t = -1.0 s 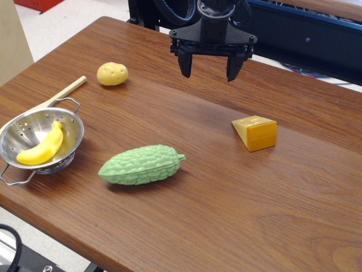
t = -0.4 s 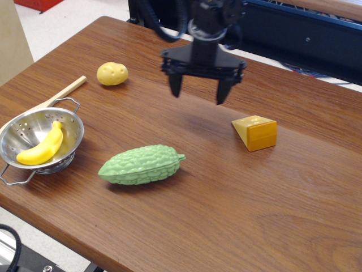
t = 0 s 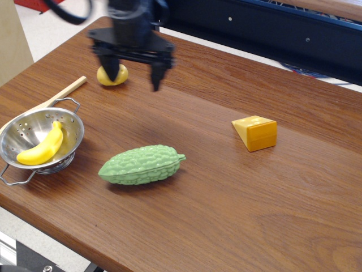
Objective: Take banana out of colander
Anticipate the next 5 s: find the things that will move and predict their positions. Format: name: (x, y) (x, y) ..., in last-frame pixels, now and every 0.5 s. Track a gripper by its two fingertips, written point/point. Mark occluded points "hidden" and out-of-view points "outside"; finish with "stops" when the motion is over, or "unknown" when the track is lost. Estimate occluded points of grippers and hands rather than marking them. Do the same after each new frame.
yellow toy banana: (44, 148) (44, 148) (44, 148) (44, 148) (44, 148) (42, 143) (37, 122) (82, 90) (164, 78) (181, 101) (186, 112)
black robot gripper: (113, 81)/(156, 91) (36, 97)/(72, 112) (24, 113)/(58, 129) (27, 129)/(61, 147) (33, 141)/(61, 157) (40, 141)/(57, 153) (34, 120)/(53, 130) (77, 88)/(99, 95) (157, 79)/(179, 82) (174, 102)/(195, 105) (173, 111)/(203, 115)

